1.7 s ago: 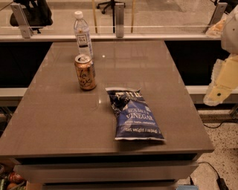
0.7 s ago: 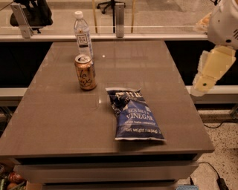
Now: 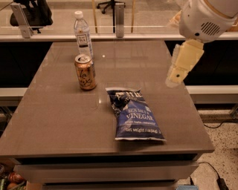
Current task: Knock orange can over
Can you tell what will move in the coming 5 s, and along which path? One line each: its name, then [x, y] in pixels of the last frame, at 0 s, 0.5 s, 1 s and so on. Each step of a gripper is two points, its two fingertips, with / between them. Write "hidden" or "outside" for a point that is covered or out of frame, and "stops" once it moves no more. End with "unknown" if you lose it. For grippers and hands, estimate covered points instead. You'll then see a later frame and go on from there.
robot gripper: [171, 85]/[170, 77] [152, 83]/[152, 75] [133, 81]/[134, 73] [119, 83]/[120, 76] [109, 88]/[109, 79] [98, 90]/[99, 81] [92, 89]/[94, 80] [90, 90]/[92, 81] [86, 92]/[88, 82] [86, 94]/[87, 81] [85, 91]/[87, 79]

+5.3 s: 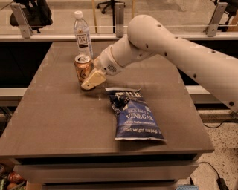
orange soda can: [86, 72] [85, 71] [85, 69] [84, 67] [83, 65] [82, 68] [83, 70] [84, 72] [86, 74] [86, 77] [85, 79]
robot gripper: [84, 88]/[86, 76] [85, 86]/[86, 75] [86, 84]/[87, 74] [88, 82]/[89, 72] [90, 79]/[90, 69] [90, 81]/[91, 71] [92, 82]/[92, 72] [94, 84]/[94, 74] [96, 86]/[95, 75] [95, 87]/[95, 77] [95, 89]/[94, 78]

